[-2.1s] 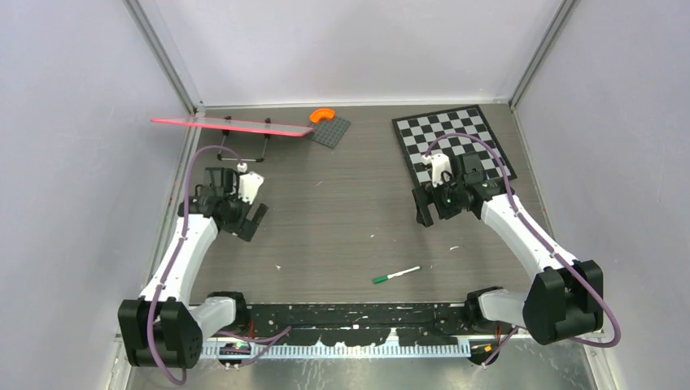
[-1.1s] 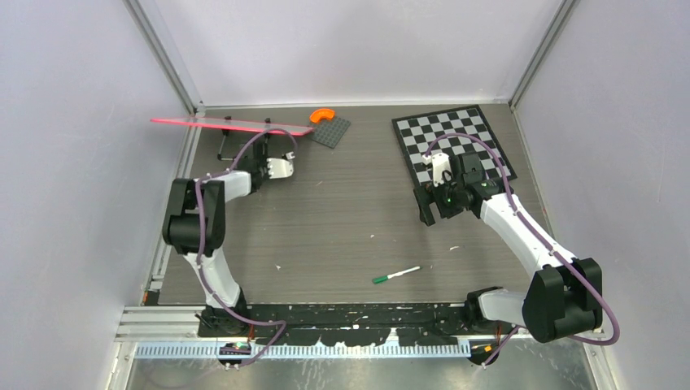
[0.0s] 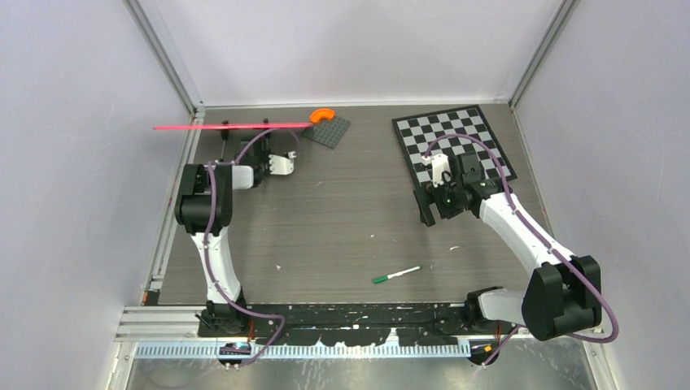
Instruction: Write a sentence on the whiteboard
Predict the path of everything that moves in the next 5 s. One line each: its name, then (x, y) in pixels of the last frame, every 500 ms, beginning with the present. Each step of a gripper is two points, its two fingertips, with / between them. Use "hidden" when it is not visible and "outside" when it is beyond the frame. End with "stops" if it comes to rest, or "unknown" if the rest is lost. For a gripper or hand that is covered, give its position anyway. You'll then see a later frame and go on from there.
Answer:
red-framed whiteboard: (233, 126) (236, 137) (242, 160) (243, 161) (243, 161) (243, 161) (243, 161) (243, 162) (244, 172) (244, 182) (245, 187)
wire easel stand with black feet: (245, 142) (245, 150) (247, 171) (248, 171) hidden (248, 171) (248, 171) (249, 172) (253, 179) (257, 186) (259, 189)
robot's left gripper: (251, 158)/(251, 159) (254, 169)/(254, 169) (260, 193)/(260, 193) (267, 210)/(267, 221) (284, 146)/(298, 170) (246, 118)/(271, 121) (239, 136)/(262, 136) (254, 150)/(273, 147) (273, 159)/(287, 157) (300, 183)/(309, 184) (281, 169)/(294, 172)

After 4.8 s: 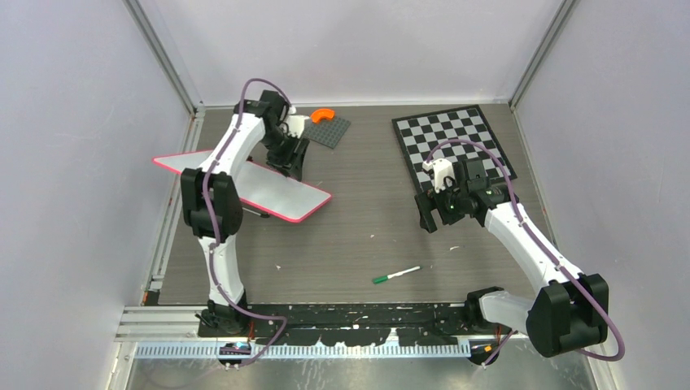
red-framed whiteboard: (245, 186) (244, 187) (244, 188) (244, 190) (244, 191) (244, 191) (244, 192) (251, 197) (272, 201) (281, 195) (297, 189)
robot's left gripper: (288, 176)/(301, 179) (279, 175)/(293, 178) (289, 178)/(295, 179) (308, 191)/(308, 191) (294, 173)/(310, 179) (278, 174)/(298, 181) (288, 188)/(297, 191) (300, 196)/(302, 197) (324, 210)/(325, 213) (326, 216)/(325, 219) (327, 210)/(325, 214)
robot's right gripper: (422, 225)/(447, 211) (422, 224)/(447, 210) (422, 224)/(447, 210) (422, 224)/(447, 210) (422, 225)/(447, 211) (422, 225)/(447, 211) (422, 225)/(447, 211) (422, 225)/(447, 211) (425, 222)/(451, 210) (430, 211)/(458, 206) (428, 210)/(456, 204)

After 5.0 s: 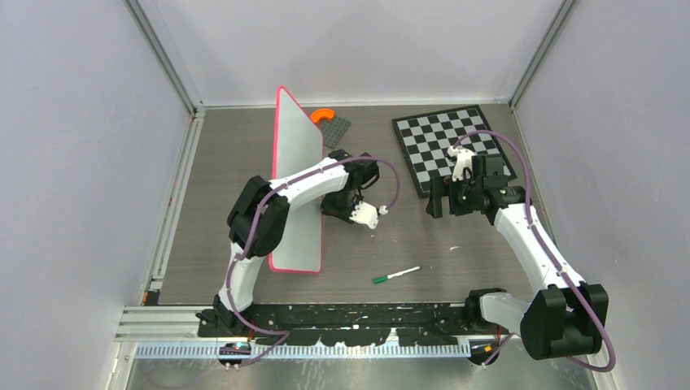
red-framed whiteboard: (296, 189) (298, 197) (298, 207) (293, 230) (289, 248) (289, 249) (289, 250) (294, 255) (298, 263) (302, 226) (313, 223)
wire easel stand with black feet: hidden hidden hidden hidden (279, 197) (276, 198) (274, 198) (270, 199) (260, 205) (272, 167) (286, 158)
robot's left gripper: (328, 209)/(325, 214) (327, 214)/(325, 218) (328, 225)/(324, 231) (338, 215)/(326, 235) (338, 200)/(330, 223) (333, 192)/(330, 216) (281, 150)/(297, 164) (266, 149)/(284, 156) (253, 144)/(271, 144) (224, 134)/(249, 134) (216, 152)/(239, 151)
robot's right gripper: (428, 210)/(456, 204) (428, 210)/(455, 204) (426, 212)/(452, 206) (425, 216)/(451, 209) (422, 216)/(447, 209) (378, 207)/(395, 198) (338, 205)/(349, 199) (326, 224)/(329, 221) (325, 226)/(325, 226) (334, 192)/(335, 192) (347, 200)/(348, 200)

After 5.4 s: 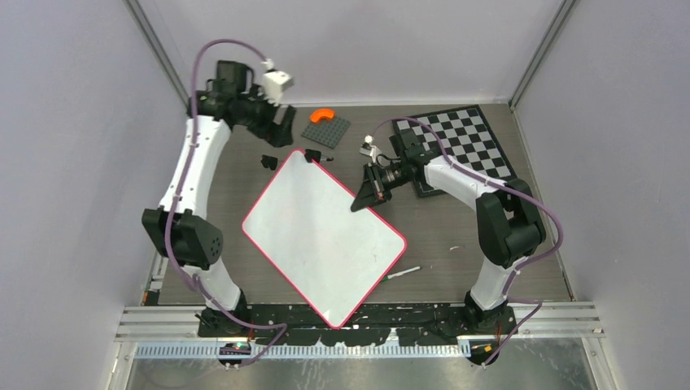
red-framed whiteboard: (323, 238) (326, 238) (332, 238) (345, 233) (356, 228) (357, 230) (359, 233) (363, 237) (365, 237) (363, 237) (358, 236)
wire easel stand with black feet: (295, 167) (286, 163) (271, 160) (261, 157) (255, 157) (245, 163) (241, 168) (241, 169) (262, 175) (276, 179) (276, 179)
robot's left gripper: (270, 126)/(292, 141) (309, 142)/(319, 156) (278, 144)/(283, 148) (253, 121)/(257, 121) (235, 158)/(236, 156) (219, 186)/(222, 182) (203, 183)/(222, 175) (223, 154)/(235, 154) (264, 162)/(265, 163) (265, 137)/(281, 149) (313, 150)/(324, 158)
robot's right gripper: (352, 210)/(353, 211) (355, 211)/(355, 211) (358, 212)/(358, 212) (377, 207)/(378, 207) (387, 205)/(387, 205) (388, 206)/(388, 206) (389, 208)/(389, 209) stops

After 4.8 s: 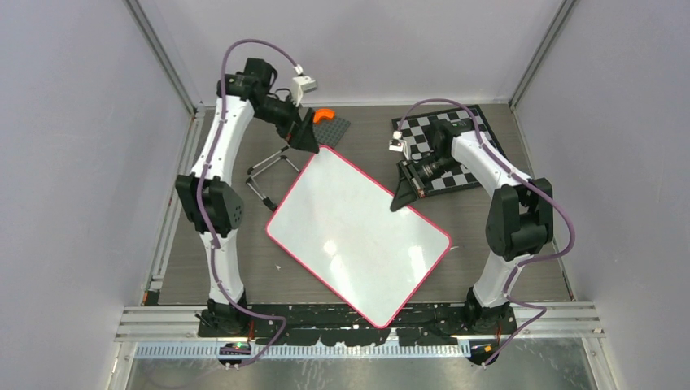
red-framed whiteboard: (359, 236) (356, 236) (350, 235) (338, 215) (326, 196) (322, 187) (308, 156) (279, 144) (264, 142) (257, 141) (257, 148)
robot's left gripper: (306, 136)/(318, 149) (324, 174)/(330, 176) (325, 176)/(325, 176) (296, 158)/(296, 158) (281, 150)/(281, 150) (275, 147)/(275, 147) (253, 120)/(254, 120) (224, 119)/(224, 119) (211, 139)/(212, 139) (195, 128)/(196, 128) (203, 153)/(204, 153)
robot's right gripper: (392, 211)/(392, 210) (391, 212)/(391, 211) (391, 213)/(392, 210) (395, 168)/(404, 166) (392, 176)/(403, 181) (384, 163)/(388, 166) (393, 142)/(402, 150) (393, 141)/(401, 149) (389, 148)/(398, 156) (387, 153)/(396, 160) (388, 154)/(396, 162)

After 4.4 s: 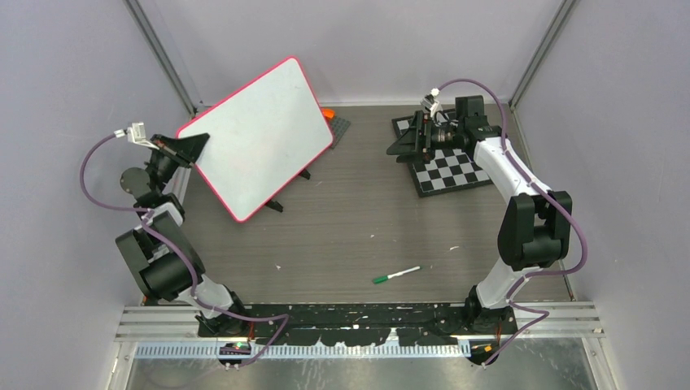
red-framed whiteboard: (257, 140) (257, 147) (257, 154) (254, 159) (255, 159) (256, 159) (256, 159) (258, 162) (276, 172) (306, 187) (319, 186)
robot's left gripper: (204, 133)/(204, 133) (198, 144)/(199, 144) (205, 157)/(207, 157) (191, 161)/(217, 164) (164, 130)/(199, 135) (294, 153)/(308, 178) (308, 190)/(311, 209) (303, 203)/(303, 206) (312, 233)/(310, 236) (321, 251)/(318, 253) (341, 246)/(336, 250)
robot's right gripper: (387, 152)/(396, 160) (387, 154)/(396, 161) (388, 155)/(396, 162) (388, 157)/(397, 164) (390, 168)/(401, 171) (403, 186)/(418, 184) (428, 198)/(444, 194) (437, 208)/(453, 204) (443, 229)/(459, 220) (438, 247)/(451, 230) (439, 257)/(449, 238)

